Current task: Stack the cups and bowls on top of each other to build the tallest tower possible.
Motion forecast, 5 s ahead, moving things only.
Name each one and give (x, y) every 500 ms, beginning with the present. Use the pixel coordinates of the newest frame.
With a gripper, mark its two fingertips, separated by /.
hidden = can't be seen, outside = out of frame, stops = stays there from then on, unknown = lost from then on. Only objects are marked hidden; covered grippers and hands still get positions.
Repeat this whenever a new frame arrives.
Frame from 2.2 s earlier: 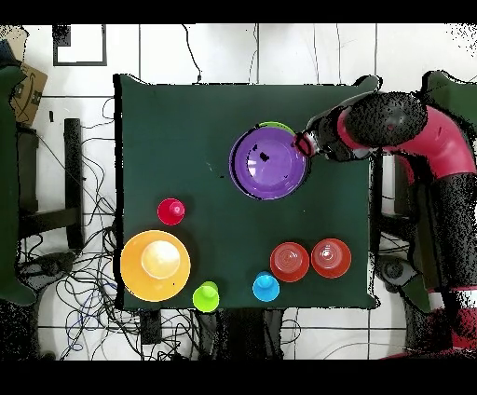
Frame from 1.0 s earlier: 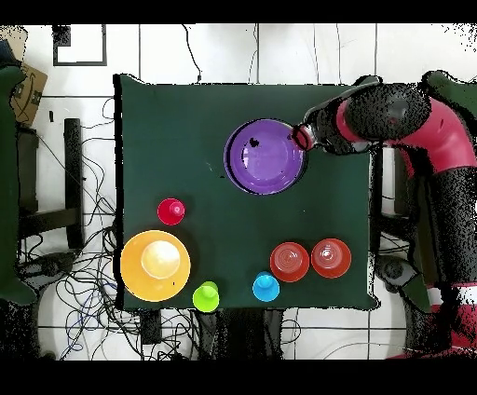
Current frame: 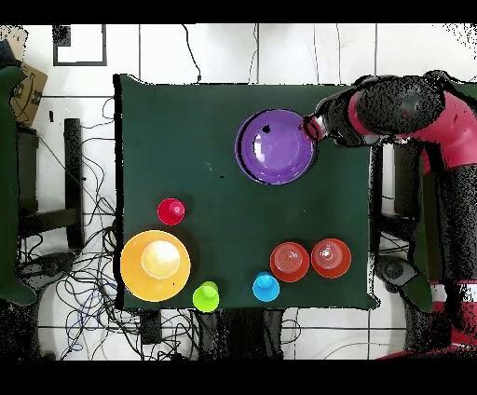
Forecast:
purple bowl: (276, 147) (275, 148) (275, 156) (274, 162) (272, 162) (269, 160) (267, 159) (268, 157) (269, 154) (269, 149) (268, 149)
gripper: (305, 123)/(305, 123) (303, 126)/(303, 126) (303, 134)/(303, 134) (301, 140)/(301, 140) (299, 139)/(299, 139) (297, 137)/(297, 137) (295, 135)/(295, 135) (295, 135)/(295, 135) (295, 131)/(295, 131) (297, 125)/(297, 125) (294, 125)/(294, 125)

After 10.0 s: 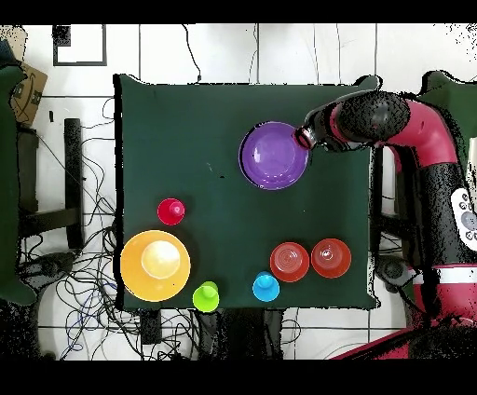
gripper: (296, 131)/(296, 131) (296, 132)/(296, 132) (298, 134)/(298, 134) (297, 134)/(297, 134) (298, 135)/(298, 135) (298, 134)/(298, 134) (297, 133)/(297, 133) (297, 133)/(297, 133) (298, 131)/(298, 131) (294, 134)/(294, 134) (288, 140)/(299, 130)

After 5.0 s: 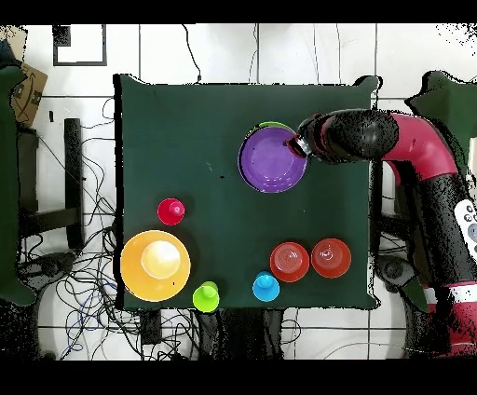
gripper: (288, 140)/(299, 130) (287, 140)/(298, 130) (294, 136)/(306, 125) (308, 127)/(321, 115) (324, 134)/(338, 121) (341, 155)/(356, 141) (342, 163)/(357, 149) (339, 177)/(354, 163) (327, 193)/(340, 180) (314, 208)/(326, 194) (305, 213)/(317, 199)

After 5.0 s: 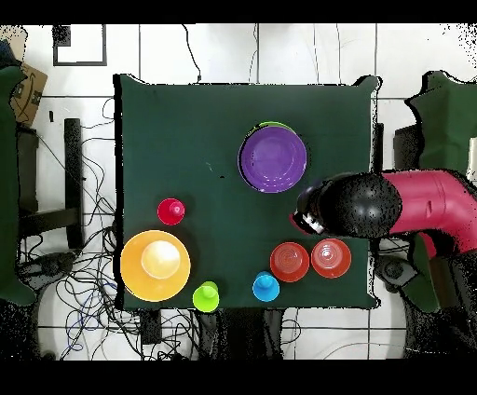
gripper: (305, 213)/(317, 199) (303, 230)/(314, 217) (300, 241)/(311, 229) (294, 251)/(305, 238) (280, 256)/(290, 245) (271, 259)/(283, 249) (274, 266)/(285, 256) (278, 267)/(290, 258) (276, 264)/(288, 255) (271, 270)/(282, 261) (269, 272)/(281, 263)

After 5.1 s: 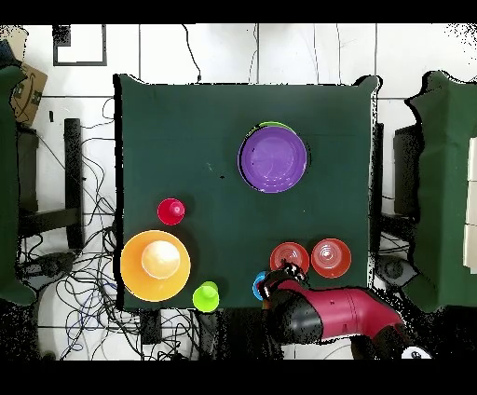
gripper: (269, 272)/(281, 263) (269, 273)/(280, 264) (265, 276)/(277, 267) (263, 277)/(274, 268) (263, 277)/(275, 268) (263, 276)/(275, 267) (262, 275)/(273, 266) (262, 278)/(274, 268) (259, 277)/(271, 268) (250, 276)/(261, 267) (246, 284)/(257, 274)

